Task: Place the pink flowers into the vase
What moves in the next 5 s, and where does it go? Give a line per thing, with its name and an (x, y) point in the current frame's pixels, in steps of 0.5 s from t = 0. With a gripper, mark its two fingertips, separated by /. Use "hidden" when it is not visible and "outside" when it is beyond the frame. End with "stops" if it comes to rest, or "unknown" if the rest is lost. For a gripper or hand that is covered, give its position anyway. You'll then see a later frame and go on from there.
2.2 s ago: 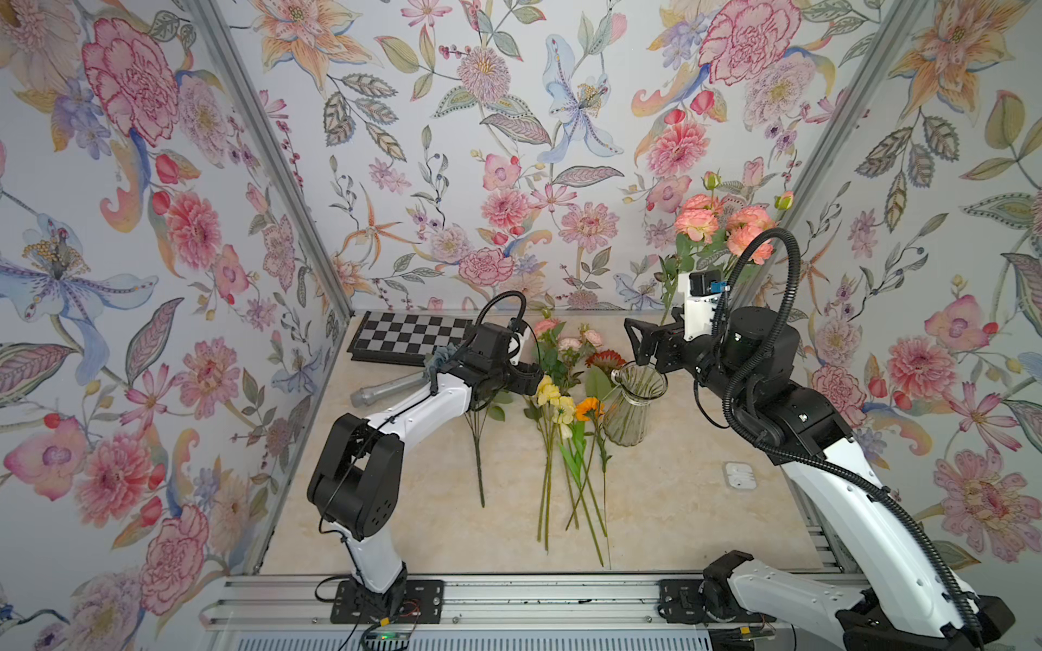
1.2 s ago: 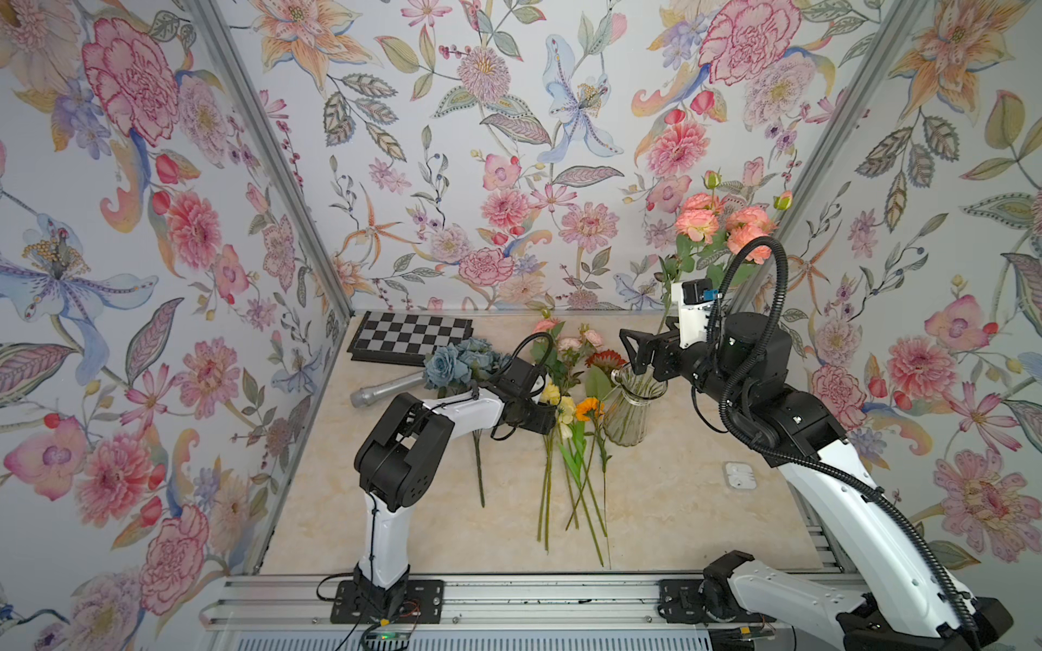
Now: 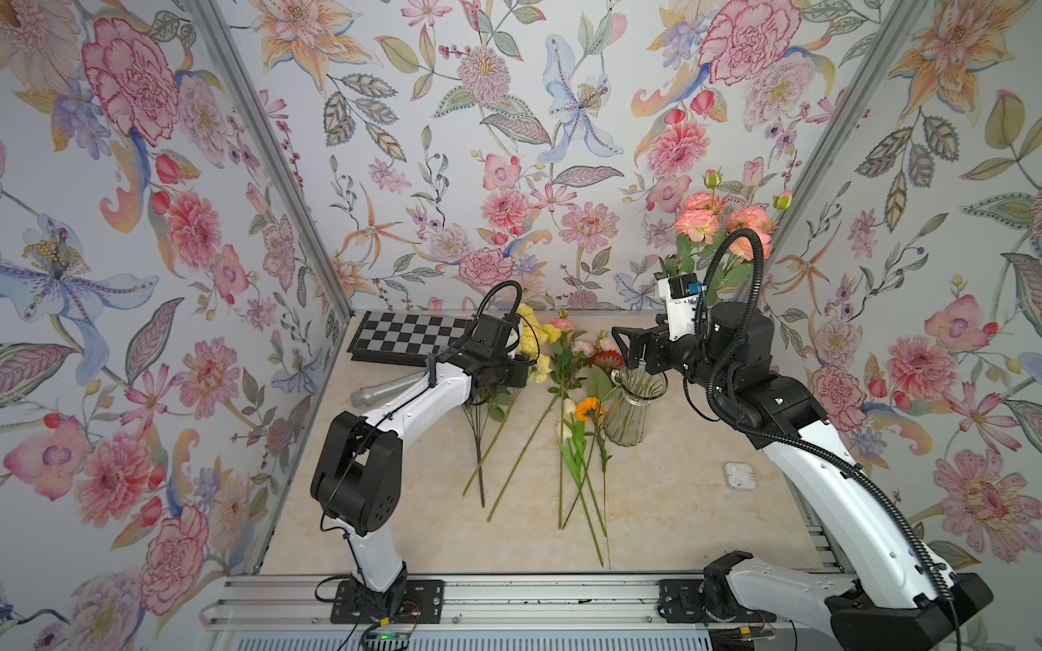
yellow flower stem: (513, 384) (491, 393) (489, 401) stops
coral pink flower stem: (563, 387) (558, 387) (558, 387) (558, 387) (558, 387) (558, 387) (558, 387) (558, 387) (559, 385) (556, 355) (548, 306)
robot's left gripper: (520, 369)/(523, 370) (490, 377)/(494, 377) (482, 389)/(498, 389) (480, 355)/(512, 355) (527, 340)/(558, 343) (544, 359)/(568, 362) (549, 377)/(567, 380) (555, 383)/(565, 384) (557, 386)/(563, 386) (559, 379)/(562, 379) (546, 312)/(548, 311)
robot's right gripper: (614, 330)/(655, 318) (603, 327)/(643, 314) (598, 321)/(637, 307) (604, 322)/(645, 308) (608, 325)/(650, 311) (604, 330)/(645, 315) (604, 336)/(644, 322) (606, 335)/(647, 321) (606, 337)/(647, 323) (605, 337)/(647, 324) (589, 325)/(628, 312)

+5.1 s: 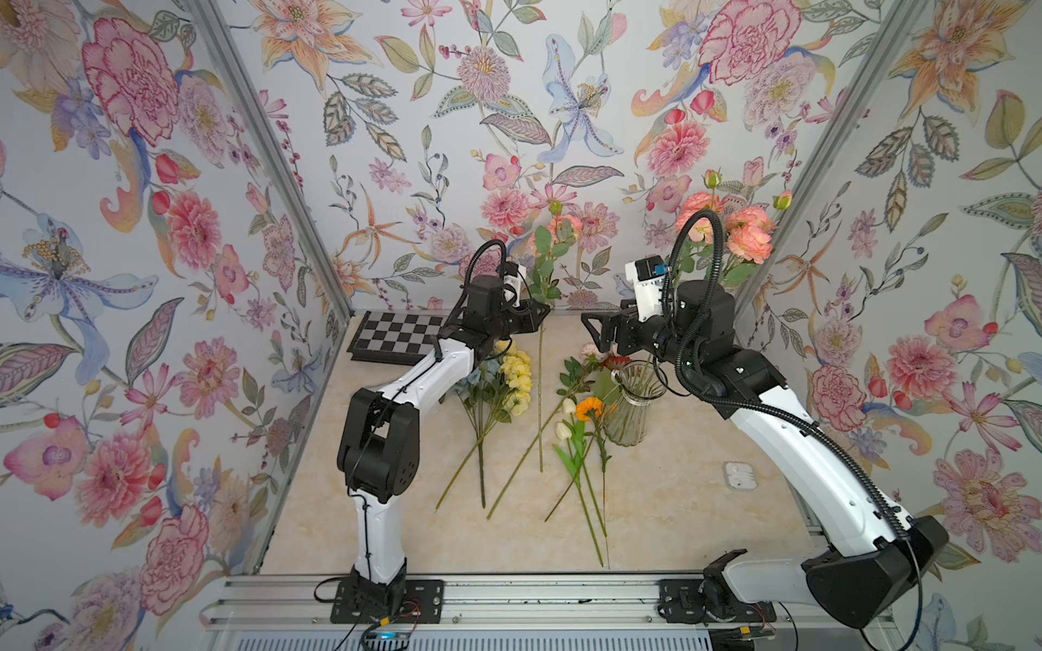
coral pink flower stem: (547, 296) (539, 289) (534, 282) (533, 279) (539, 270) (616, 221) (720, 191) (814, 189) (740, 246) (682, 284) (653, 281)
robot's left gripper: (546, 308)/(549, 308) (535, 314)/(537, 315) (531, 310)/(533, 311) (528, 311)/(530, 312) (511, 304)/(536, 316) (498, 309)/(523, 322) (497, 320)/(524, 328) (507, 331)/(538, 339) (520, 344)/(550, 354) (534, 358)/(560, 370) (541, 381)/(562, 393)
robot's right gripper: (583, 317)/(620, 304) (548, 294)/(571, 286) (519, 288)/(536, 282) (516, 281)/(519, 279) (517, 274)/(518, 274) (589, 215)/(591, 214) (693, 191)/(697, 190) (754, 202)/(759, 202) (697, 258)/(701, 257) (661, 295)/(666, 294) (633, 306)/(670, 301)

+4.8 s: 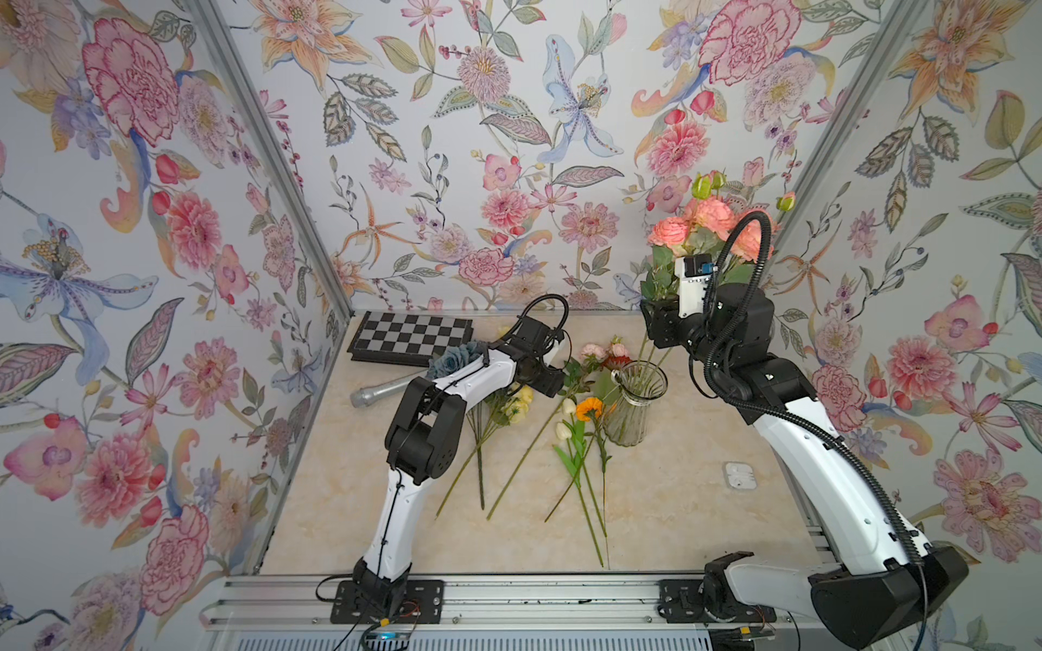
coral pink flower stem: (671, 286) (633, 276) stops
pale pink flower stem: (558, 402) (558, 402) (557, 402) (554, 399) (555, 371) (544, 337) (534, 311) (535, 295) (534, 287) (586, 235) (683, 180)
robot's left gripper: (538, 373)/(562, 386) (546, 389)/(564, 401) (548, 402)/(560, 411) (553, 403)/(556, 404) (552, 367)/(555, 368) (541, 339)/(543, 340) (530, 339)/(532, 339) (532, 337)/(534, 337) (522, 333)/(548, 339) (509, 327)/(545, 339) (489, 326)/(527, 336)
robot's right gripper: (642, 302)/(666, 299) (632, 306)/(674, 301) (640, 303)/(685, 297) (640, 305)/(685, 300) (633, 304)/(678, 294) (564, 311)/(600, 295) (526, 315)/(554, 306) (516, 309)/(526, 306) (517, 297)/(519, 296) (560, 258)/(563, 258) (652, 216)/(655, 215)

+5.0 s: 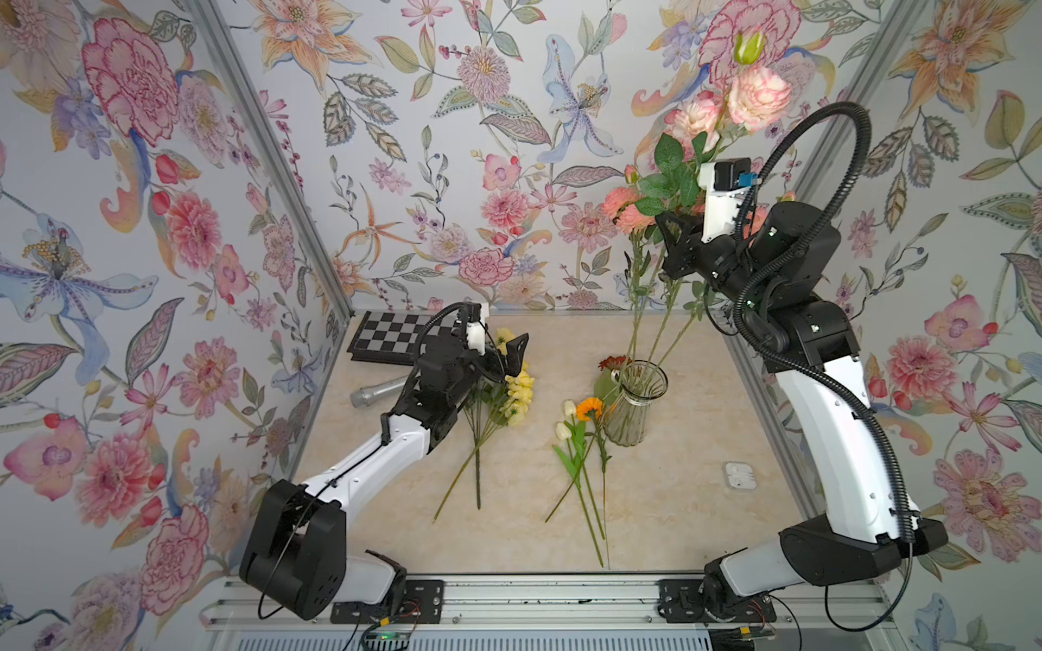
pale pink flower stem: (690, 176) (738, 179) (712, 229) (687, 275) (666, 278) stops
robot's left gripper: (488, 327)/(527, 336) (486, 327)/(525, 336) (486, 332)/(524, 341) (486, 333)/(524, 342) (485, 333)/(524, 342) (479, 333)/(519, 343) (460, 324)/(502, 332) (428, 332)/(472, 336) (380, 371)/(424, 367) (362, 405)/(406, 398) (367, 409)/(411, 404)
robot's right gripper: (657, 214)/(661, 213) (723, 196)/(727, 195) (684, 250)/(687, 249) (658, 296)/(661, 296) (644, 303)/(664, 300) (639, 317)/(678, 313) (646, 349)/(692, 347) (656, 382)/(703, 384) (696, 400)/(738, 416) (700, 410)/(740, 422) (685, 413)/(725, 419)

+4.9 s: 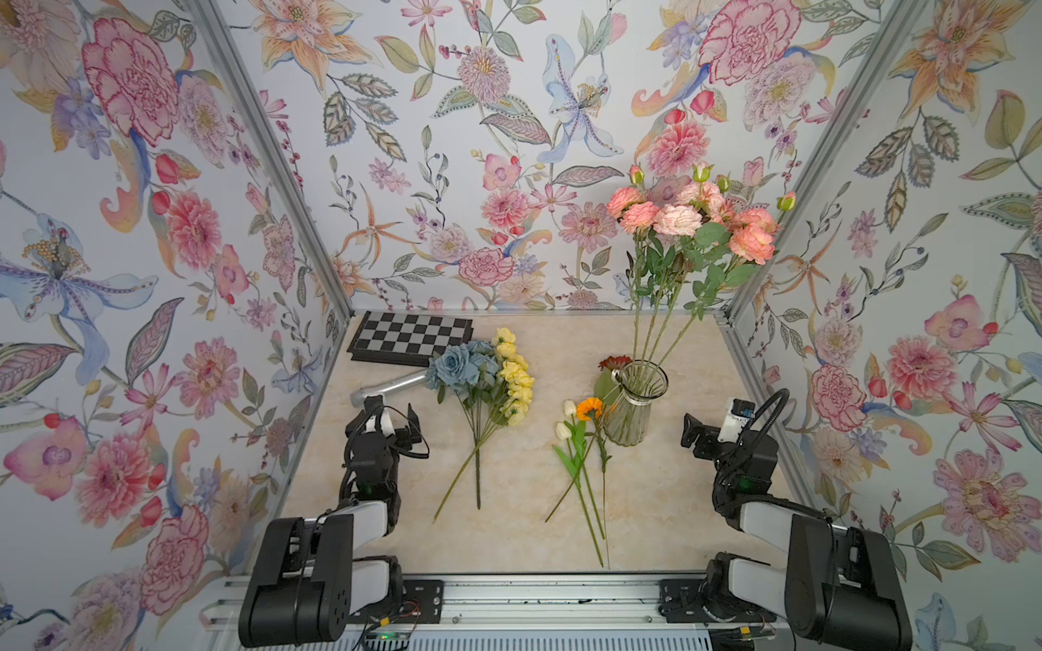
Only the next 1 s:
robot's right gripper: (686, 416)/(726, 424) (675, 405)/(714, 406) (657, 407)/(696, 405)

